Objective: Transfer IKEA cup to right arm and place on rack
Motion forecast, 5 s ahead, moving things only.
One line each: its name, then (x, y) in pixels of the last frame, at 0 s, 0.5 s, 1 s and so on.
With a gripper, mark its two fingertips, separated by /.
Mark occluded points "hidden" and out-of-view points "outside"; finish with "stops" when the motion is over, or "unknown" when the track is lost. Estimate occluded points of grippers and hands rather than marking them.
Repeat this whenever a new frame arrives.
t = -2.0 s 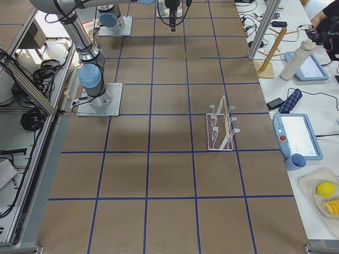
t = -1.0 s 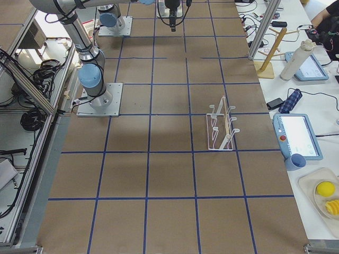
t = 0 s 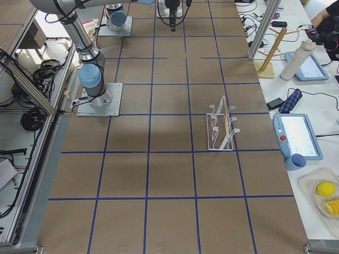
robot's left gripper: outside outside outside outside/(178, 3) (181, 2)/(178, 5) (180, 4)/(177, 7) (179, 6)/(178, 7) (179, 5)/(179, 5) outside outside (184, 3)/(184, 2)
robot's right gripper: (175, 20)/(173, 31) (175, 20)/(174, 31) (175, 20)/(173, 31) (175, 20)/(173, 31) (175, 20)/(173, 31) (175, 20)/(173, 31) (175, 21)/(174, 32) (178, 28)/(178, 40) (182, 35)/(179, 49) (182, 37)/(177, 53) (181, 31)/(175, 48)

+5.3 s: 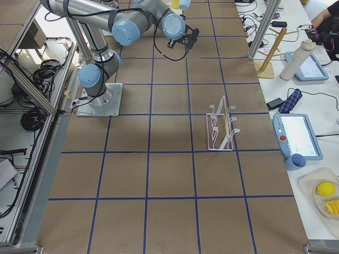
robot's left gripper: (183, 2)/(184, 2) (182, 3)/(183, 2) (181, 3)/(181, 2) (178, 5)/(179, 5) (179, 7)/(179, 7) (179, 9)/(179, 9) (179, 9)/(179, 9) (179, 9)/(179, 9) (179, 9)/(179, 9) (178, 9)/(179, 8) (175, 12)/(182, 2)
robot's right gripper: (181, 23)/(173, 40) (185, 15)/(176, 31) (192, 6)/(182, 22) (192, 2)/(182, 18) (187, 2)/(177, 17) (187, 0)/(177, 14) outside/(176, 13) outside/(176, 12) outside/(176, 11) stops

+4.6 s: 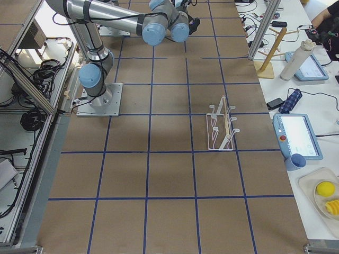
light blue cup: (179, 4) hidden hidden (180, 39) (190, 61) (198, 79) (204, 92) (209, 104) (209, 107) (210, 110) (210, 111)
robot's left gripper: (177, 10)/(180, 7) (176, 11)/(184, 0) (178, 11)/(188, 0) (186, 14)/(194, 7) (189, 8)/(195, 7) outside outside outside outside stops
robot's right gripper: outside/(177, 10) outside/(178, 10) (181, 8)/(177, 20) (181, 31)/(179, 42) (189, 53)/(189, 63) (203, 76)/(204, 85) (208, 91)/(209, 101) (209, 97)/(210, 107) (210, 96)/(211, 110) (208, 82)/(210, 96) (199, 52)/(202, 65)

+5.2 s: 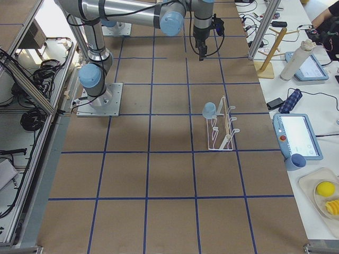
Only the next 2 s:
robot's right gripper: (196, 42)/(199, 54) (186, 26)/(190, 37) (179, 20)/(183, 31) (178, 24)/(182, 35) (183, 23)/(187, 34)

